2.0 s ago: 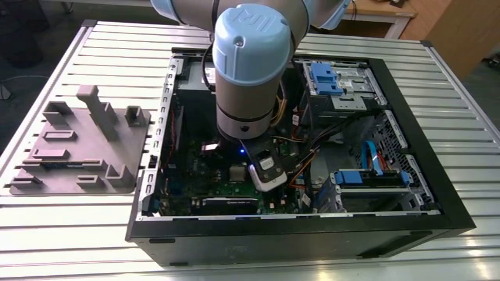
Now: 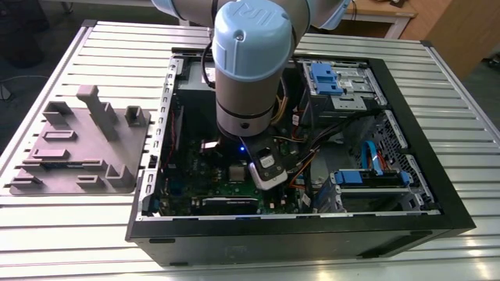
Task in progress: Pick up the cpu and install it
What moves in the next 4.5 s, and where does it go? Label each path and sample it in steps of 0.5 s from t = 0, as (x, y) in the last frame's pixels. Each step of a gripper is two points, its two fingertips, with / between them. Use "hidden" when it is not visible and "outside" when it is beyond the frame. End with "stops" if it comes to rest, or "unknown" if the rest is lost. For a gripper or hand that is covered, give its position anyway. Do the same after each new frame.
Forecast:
gripper: (252, 178)/(232, 178) (252, 177)/(232, 177) (250, 177)/(234, 177) (246, 178)/(239, 178) stops

